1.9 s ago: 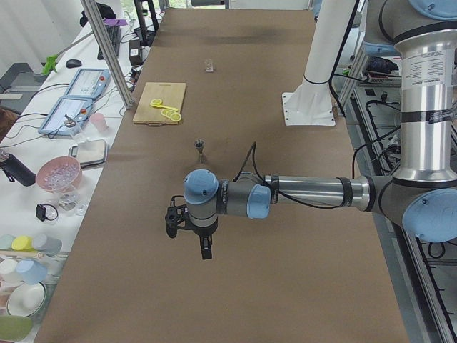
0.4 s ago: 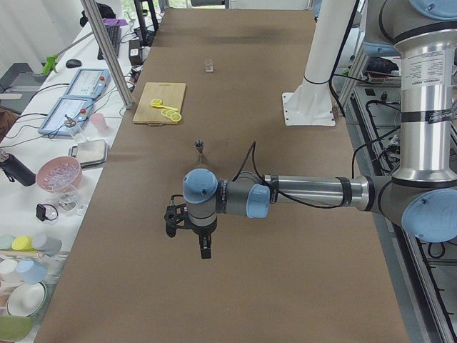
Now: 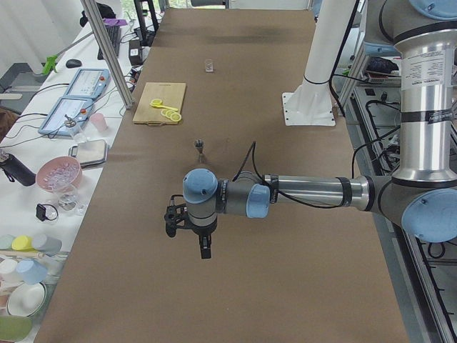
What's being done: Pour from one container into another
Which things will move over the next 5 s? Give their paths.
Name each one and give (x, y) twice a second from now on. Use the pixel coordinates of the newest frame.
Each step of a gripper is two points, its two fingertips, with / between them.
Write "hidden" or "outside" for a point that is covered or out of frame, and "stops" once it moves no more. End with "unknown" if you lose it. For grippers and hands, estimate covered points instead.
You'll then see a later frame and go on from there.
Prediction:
robot's left gripper: (206, 254)/(206, 228) (206, 253)/(205, 228) (206, 253)/(205, 227) (206, 253)/(205, 227) (206, 252)/(205, 227) (205, 252)/(204, 226) (205, 252)/(204, 227) (202, 242)/(202, 217) (193, 207)/(195, 184) (190, 165)/(191, 145) (204, 139)/(206, 123)
robot's right gripper: (225, 7)/(226, 1) (224, 7)/(225, 2) (223, 10)/(222, 4) (223, 13)/(220, 7) (218, 14)/(214, 9) (211, 18)/(207, 13) (207, 19)/(201, 15) (205, 19)/(198, 14) (206, 21)/(198, 16) (210, 24)/(203, 20) (212, 28)/(204, 23)

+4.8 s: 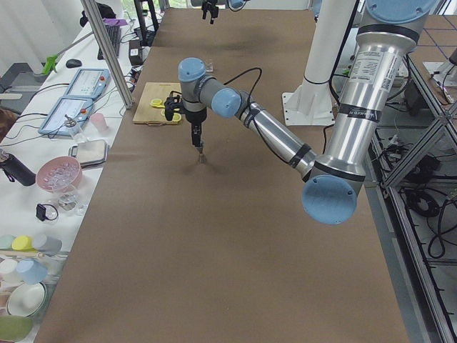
robot's left gripper: (198, 146)/(199, 128) (218, 129)/(218, 114) (224, 140)/(224, 124) (223, 143)/(225, 129) (218, 143)/(220, 130) (216, 149)/(217, 135) (213, 155)/(214, 141) (208, 157)/(208, 143) (202, 156)/(201, 143) stops
robot's right gripper: (212, 26)/(205, 21) (212, 33)/(204, 28) (218, 43)/(208, 40) (220, 51)/(208, 48) (216, 56)/(204, 53) (217, 56)/(205, 54) (218, 56)/(206, 54) (220, 57)/(208, 55) (218, 59)/(205, 57) (217, 64)/(204, 61) (217, 65)/(205, 62)

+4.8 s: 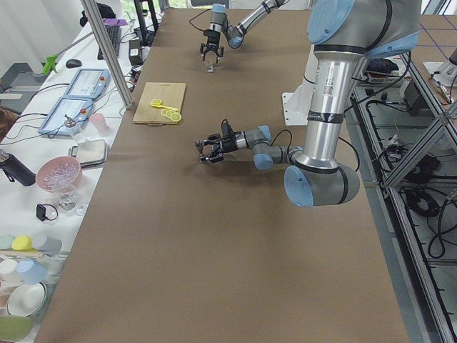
steel jigger: (201, 152) (201, 152) (200, 151) (197, 144) (193, 136) (189, 126) (187, 108) (188, 96) (196, 94) (204, 91) (213, 87)
robot's left gripper: (200, 159)/(200, 146) (200, 158)/(199, 146) (198, 157)/(198, 147) (196, 153)/(196, 150) (189, 142)/(189, 139) (186, 132)/(187, 129) (184, 111)/(186, 110) (185, 99)/(187, 97) (193, 96)/(196, 94) (203, 93)/(206, 91) (219, 84)/(222, 84)

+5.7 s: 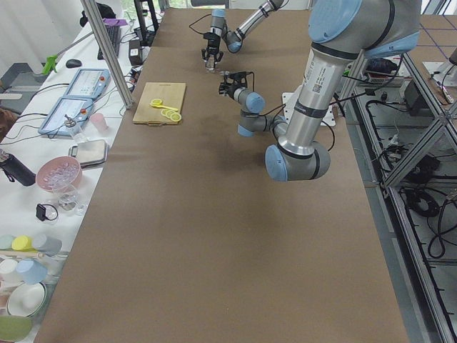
small clear glass beaker: (211, 65) (207, 59) (204, 52) (202, 49) (202, 48) (202, 48) (204, 47) (207, 47) (209, 46) stops
robot's right gripper: (214, 70)/(207, 68) (211, 64)/(204, 62) (208, 58)/(201, 56) (204, 52)/(197, 50) (201, 52)/(194, 49) (205, 55)/(198, 51) (210, 57)/(202, 54) (212, 55)/(204, 53) (213, 51)/(205, 50) (213, 48)/(205, 46) (216, 52)/(208, 50)

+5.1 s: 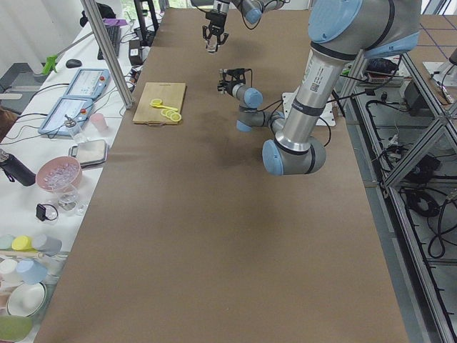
small clear glass beaker: (212, 46) (213, 48) (214, 48) (215, 49) (216, 50) (217, 51) (218, 52) (220, 52) (222, 53) (224, 54) (225, 55)
robot's right gripper: (216, 53)/(208, 51) (217, 55)/(208, 52) (218, 54)/(210, 51) (219, 53)/(210, 51) (220, 56)/(211, 53) (220, 56)/(212, 54) (222, 58)/(213, 56) (224, 58)/(215, 56) (226, 58)/(217, 56) (229, 59)/(220, 57) (230, 60)/(221, 58)

